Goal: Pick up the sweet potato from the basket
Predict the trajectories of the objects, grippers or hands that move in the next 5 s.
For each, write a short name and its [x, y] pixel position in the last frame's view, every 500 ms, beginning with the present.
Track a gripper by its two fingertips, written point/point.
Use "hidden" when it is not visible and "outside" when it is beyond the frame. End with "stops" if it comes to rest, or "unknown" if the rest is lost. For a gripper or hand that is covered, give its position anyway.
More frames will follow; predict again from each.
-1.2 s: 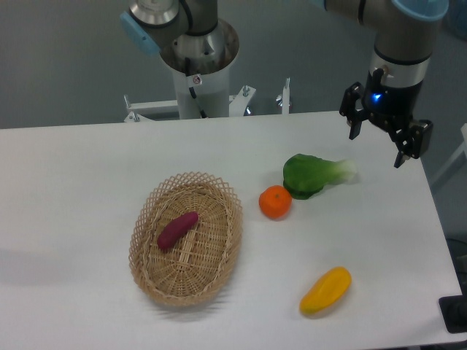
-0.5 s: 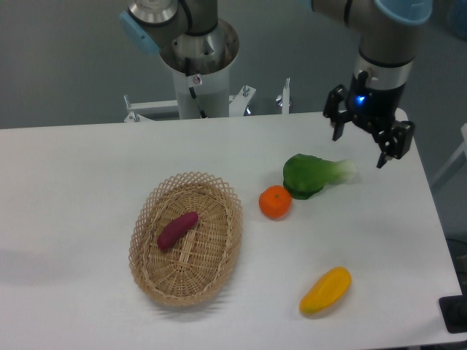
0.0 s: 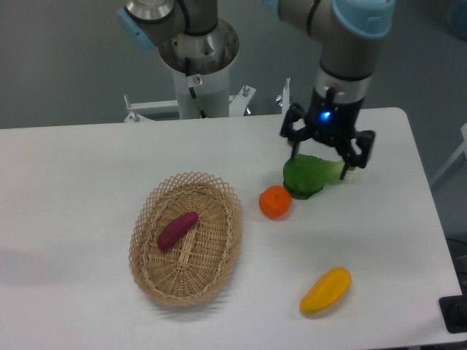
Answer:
purple sweet potato: [177, 230] [177, 230] [177, 230] [177, 230] [177, 230] [177, 230] [179, 230] [184, 232] [190, 235] [230, 234] [309, 217]
gripper: [340, 175]/[294, 157] [275, 205]/[233, 190] [215, 229]/[178, 211] [194, 237]/[160, 218] [196, 239]/[163, 221] [194, 240]/[161, 223] [194, 242]/[162, 225] [188, 241]/[172, 233] [185, 241]/[176, 235] [218, 247]/[206, 242] [311, 225]/[297, 219]

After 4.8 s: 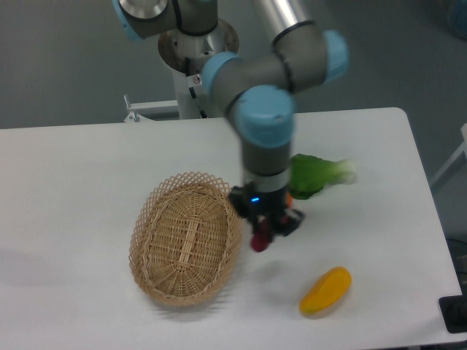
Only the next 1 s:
purple sweet potato: [273, 231] [354, 198] [389, 186]
gripper: [268, 238]/[255, 232] [358, 204]/[344, 198] [393, 191]/[379, 184]

